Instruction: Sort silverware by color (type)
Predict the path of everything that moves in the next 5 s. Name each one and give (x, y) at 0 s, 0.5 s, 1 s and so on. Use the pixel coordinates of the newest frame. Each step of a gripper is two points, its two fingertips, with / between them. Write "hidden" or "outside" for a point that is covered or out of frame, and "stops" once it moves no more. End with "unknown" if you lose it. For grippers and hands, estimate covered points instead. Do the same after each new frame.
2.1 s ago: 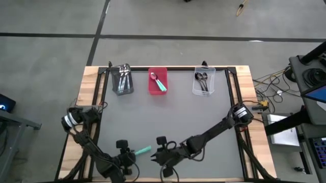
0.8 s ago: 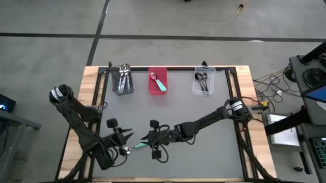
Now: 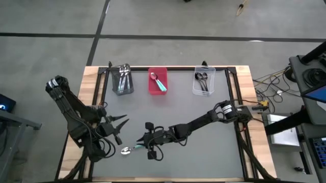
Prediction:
spoon with mint green handle: (135, 147) (135, 147) (135, 147) (135, 147) (135, 147) (135, 145) (139, 136) (141, 112) (148, 83) (157, 77) (157, 79)
robot's right gripper: (137, 143)/(137, 141) (136, 147)/(136, 145) (139, 146)/(138, 144) (140, 149)/(139, 142) (142, 148)/(141, 141) (141, 145)/(141, 144) (144, 137)/(144, 136) (146, 117)/(146, 115) (150, 88)/(151, 87) (160, 78)/(161, 77) (161, 80)/(162, 79)

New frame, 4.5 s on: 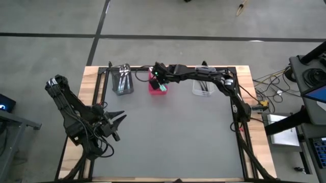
robot's left gripper: (125, 112)/(126, 114) (125, 112)/(126, 114) (125, 112)/(126, 114) (125, 112)/(126, 114) (125, 112)/(126, 114) (125, 112)/(126, 114) (124, 111)/(126, 114) (125, 112)/(126, 115) (125, 111)/(127, 114) (132, 115)/(133, 118) (146, 125)/(147, 128)
robot's right gripper: (160, 78)/(161, 77) (161, 80)/(162, 79) (163, 82)/(164, 81) (161, 82)/(162, 82) (161, 83)/(162, 82) (161, 83)/(163, 82) (160, 83)/(162, 82) (148, 105)/(149, 103) (153, 112)/(154, 110) (166, 109)/(167, 107) (175, 105)/(175, 104)

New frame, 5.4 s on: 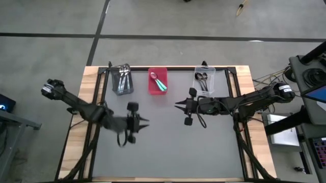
robot's left gripper: (149, 122)/(149, 125) (143, 105)/(143, 108) (134, 98)/(135, 100) (130, 98)/(131, 100) (127, 98)/(127, 101) (126, 100)/(127, 103) (128, 101)/(128, 103) (126, 95)/(127, 97) stops
robot's right gripper: (175, 106)/(175, 104) (182, 98)/(183, 96) (191, 93)/(191, 91) (199, 93)/(199, 91) (203, 95)/(204, 93) (206, 95)/(207, 94) stops

